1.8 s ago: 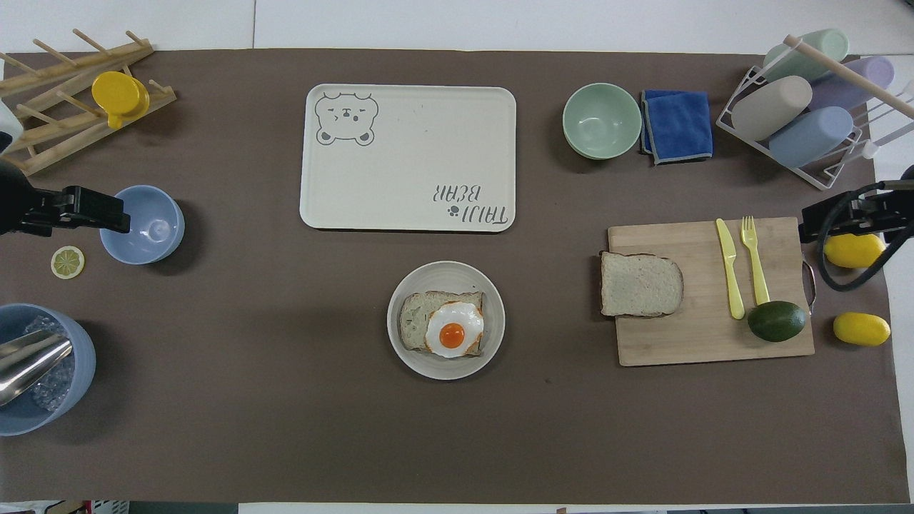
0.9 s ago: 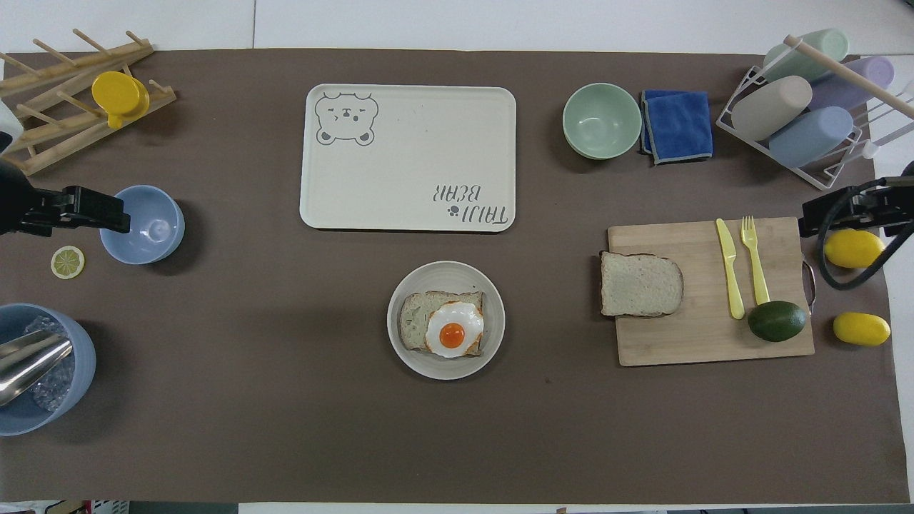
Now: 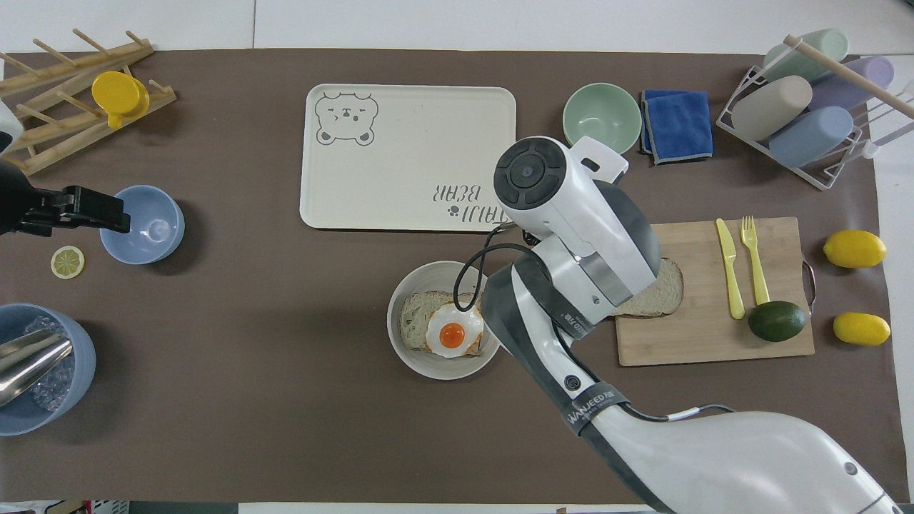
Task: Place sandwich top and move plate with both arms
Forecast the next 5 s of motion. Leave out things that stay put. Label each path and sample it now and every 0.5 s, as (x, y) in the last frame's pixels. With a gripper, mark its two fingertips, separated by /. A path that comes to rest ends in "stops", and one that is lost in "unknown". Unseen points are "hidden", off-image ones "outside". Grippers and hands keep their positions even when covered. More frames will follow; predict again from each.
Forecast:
plain bread slice: (641, 284) (641, 284) (641, 284) hidden hidden (460, 298) (453, 305) stops
robot's left gripper: (120, 222)/(46, 226) (120, 222)/(46, 226) (120, 222)/(46, 226) (120, 222)/(46, 226) (120, 222)/(46, 226) (120, 222)/(46, 226) (120, 222)/(46, 226) (123, 223)/(49, 228) (133, 253)/(61, 258) (271, 295)/(213, 299) (376, 315)/(328, 322)
robot's right gripper: (612, 229)/(556, 238) (630, 260)/(580, 268) (635, 276)/(592, 284) (618, 283)/(605, 285) (535, 268)/(531, 269) (442, 308)/(438, 309) (438, 313)/(414, 318) (465, 277)/(415, 282) (658, 227)/(585, 231) (790, 225)/(712, 225) (807, 226)/(731, 228)

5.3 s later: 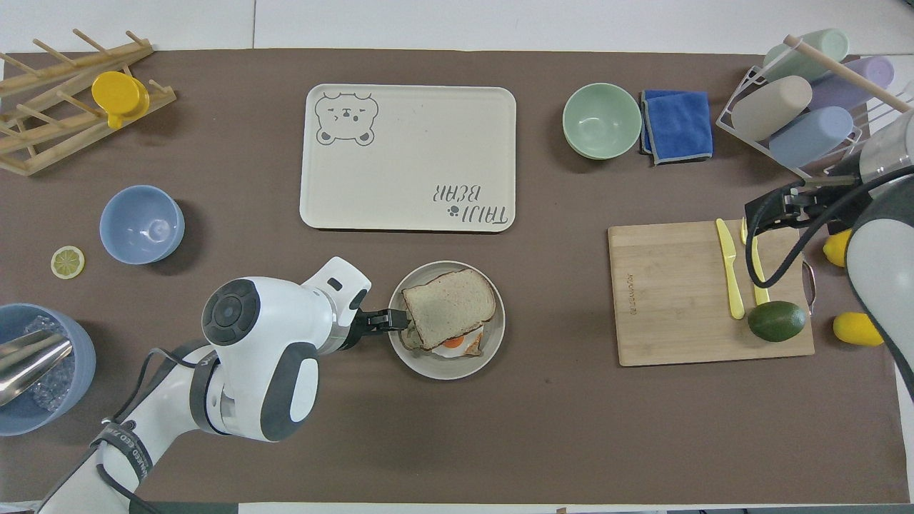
plain bread slice: (450, 306) (450, 306) (450, 306) (441, 291) (397, 207) (404, 141) stops
round white plate: (446, 320) (446, 320) (446, 320) (437, 306) (397, 227) (404, 160) stops
bread slice with egg topping: (441, 323) (441, 323) (443, 323) (433, 309) (391, 229) (399, 162) stops
fried egg: (454, 330) (454, 330) (457, 332) (446, 318) (407, 239) (414, 170) stops
robot's left gripper: (399, 320)/(355, 328) (401, 323)/(371, 329) (398, 328)/(389, 330) (393, 325)/(391, 325) (332, 237)/(330, 237) (351, 171)/(350, 171) (351, 164)/(349, 165) (356, 161)/(340, 168) (250, 137)/(199, 155) (144, 177)/(74, 193) (152, 233)/(82, 245)
robot's right gripper: (828, 226)/(752, 228) (850, 226)/(773, 225) (854, 225)/(778, 226) (867, 221)/(789, 221) stops

